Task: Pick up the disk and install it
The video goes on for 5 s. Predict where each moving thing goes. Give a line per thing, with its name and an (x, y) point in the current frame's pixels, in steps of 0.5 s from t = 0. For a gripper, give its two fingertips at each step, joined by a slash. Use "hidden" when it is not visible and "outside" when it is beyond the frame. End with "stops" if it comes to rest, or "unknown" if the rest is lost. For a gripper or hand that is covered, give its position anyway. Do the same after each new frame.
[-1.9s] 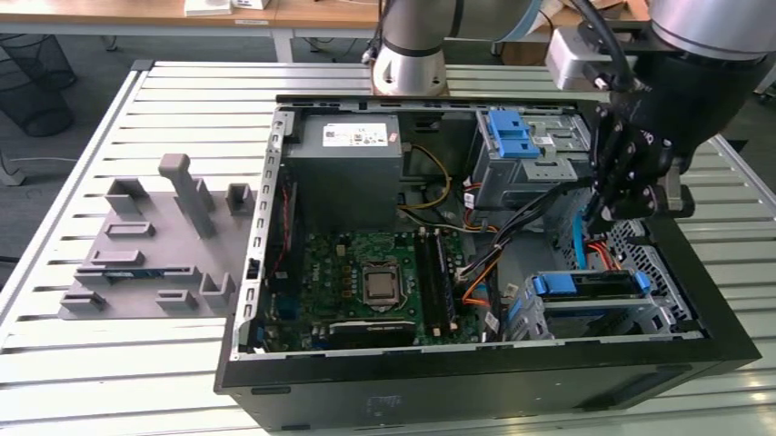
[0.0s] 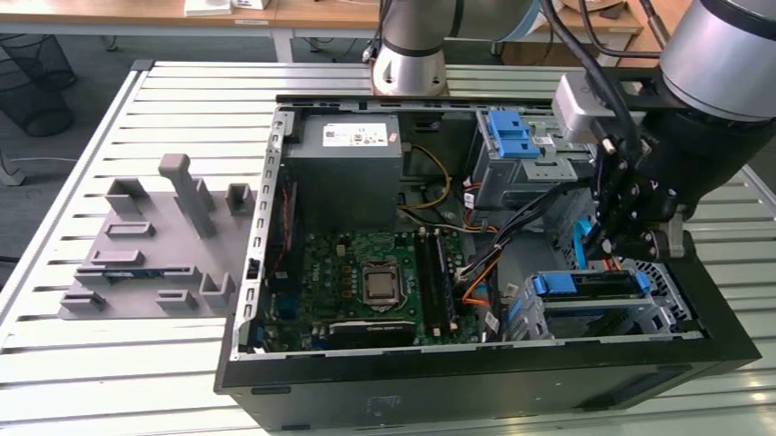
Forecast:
gripper: (596, 249)/(598, 254) (596, 249)/(598, 254) (597, 253)/(599, 259) (597, 263)/(599, 269) stops

